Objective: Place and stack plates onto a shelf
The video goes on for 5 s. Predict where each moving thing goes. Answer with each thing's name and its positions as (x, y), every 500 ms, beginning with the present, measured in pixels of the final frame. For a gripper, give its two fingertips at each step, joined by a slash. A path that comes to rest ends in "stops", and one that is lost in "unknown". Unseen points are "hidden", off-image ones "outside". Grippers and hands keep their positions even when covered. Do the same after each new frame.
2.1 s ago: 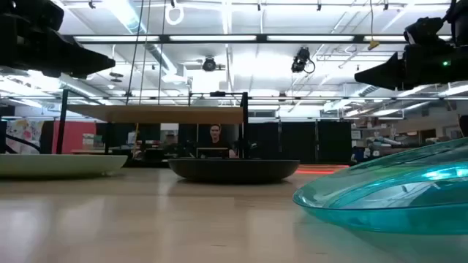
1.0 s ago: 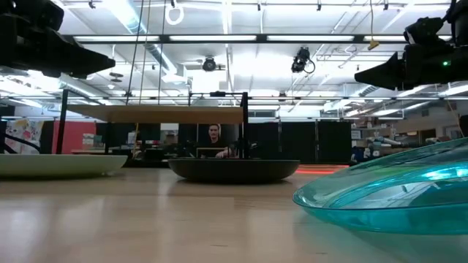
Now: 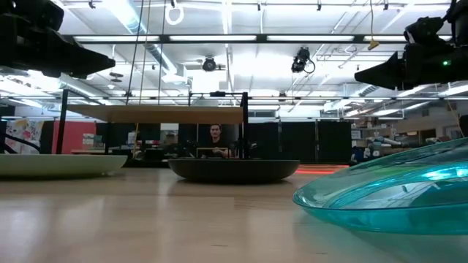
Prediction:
robot's right gripper: (354, 77)/(355, 79) (358, 42)/(357, 49) outside/(364, 5) outside outside (348, 30)/(344, 56) (383, 78)/(376, 103) (406, 107)/(396, 129) (401, 115)/(390, 134) (415, 149)/(405, 163) (428, 165)/(419, 176)

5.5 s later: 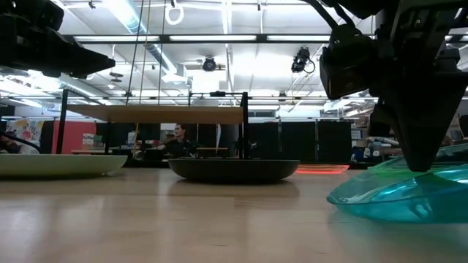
translucent teal plate: (430, 188) (404, 167) (253, 29) (207, 23) (196, 51) (194, 77) (196, 98) (199, 101) (201, 103) stops
robot's right gripper: (423, 170)/(423, 170) (386, 135)/(386, 136) (257, 29)/(258, 29) (212, 27)/(213, 27) (231, 52)/(231, 52) (213, 86)/(214, 86) (219, 99)/(219, 100) (223, 103)/(223, 103) (223, 104)/(225, 105) stops

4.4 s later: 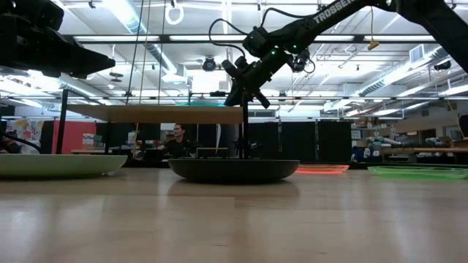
pale green plate: (51, 166) (51, 166) (51, 166) (51, 166) (51, 166) (51, 166) (51, 166) (51, 166) (51, 165) (50, 158) (49, 146)
robot's left gripper: (114, 64)/(108, 61) (114, 64)/(108, 61) (114, 64)/(108, 61) (115, 62)/(108, 57) (117, 46)/(109, 39) (120, 51)/(109, 43) (45, 113)/(25, 105) (13, 154)/outside (10, 177)/outside (6, 179)/outside (5, 148)/(5, 148)
robot's right gripper: (224, 104)/(225, 105) (226, 104)/(227, 106) (226, 80)/(228, 84) (251, 30)/(252, 34) (276, 12)/(276, 17) (299, 52)/(298, 58) (305, 68)/(304, 73) (302, 64)/(300, 69) stops

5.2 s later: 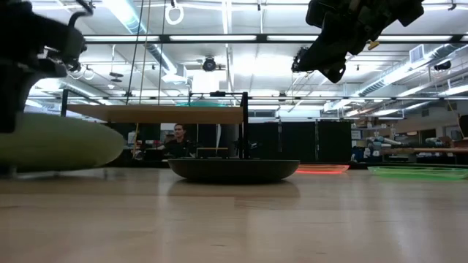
pale green plate: (48, 142) (73, 95) (97, 51) (118, 30) (124, 49) (125, 65) (124, 73) (128, 79) (130, 88) (131, 99) (132, 100)
robot's left gripper: (10, 133)/(10, 133) (21, 82)/(21, 82) (61, 11)/(61, 11) (91, 8)/(91, 8) (115, 44)/(115, 44) (122, 62)/(122, 63) (133, 68)/(133, 68) (135, 71)/(135, 71) (133, 91)/(133, 91) (137, 99)/(137, 99) (137, 99)/(137, 99)

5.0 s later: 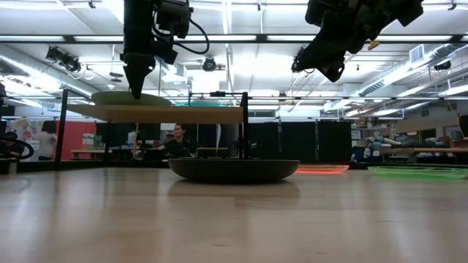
robot's left gripper: (137, 99)/(137, 99) (137, 98)/(138, 100) (137, 97)/(137, 100) (136, 91)/(137, 93) (132, 61)/(134, 59) (147, 28)/(145, 18) (157, 34)/(153, 24) (161, 44)/(157, 36) stops
robot's right gripper: (300, 62)/(299, 67) (300, 62)/(299, 67) (300, 62)/(299, 67) (301, 58)/(298, 71) (312, 29)/(305, 46) outside outside outside outside outside outside

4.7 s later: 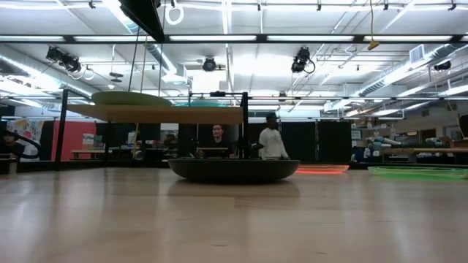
translucent teal plate: hidden hidden hidden hidden (417, 13) (331, 4) (235, 8) (209, 50) (202, 77) (204, 85) (204, 88)
robot's left gripper: (163, 43)/(159, 34) (163, 43)/(159, 34) (163, 43)/(159, 34) (163, 43)/(159, 34) (132, 37)/(117, 26) (92, 80)/(76, 77) (88, 127)/(70, 126) (94, 125)/(78, 123) stops
robot's right gripper: outside outside outside outside outside (349, 27)/(349, 27) (259, 24)/(259, 24) (221, 59)/(221, 59) (230, 90)/(230, 90) stops

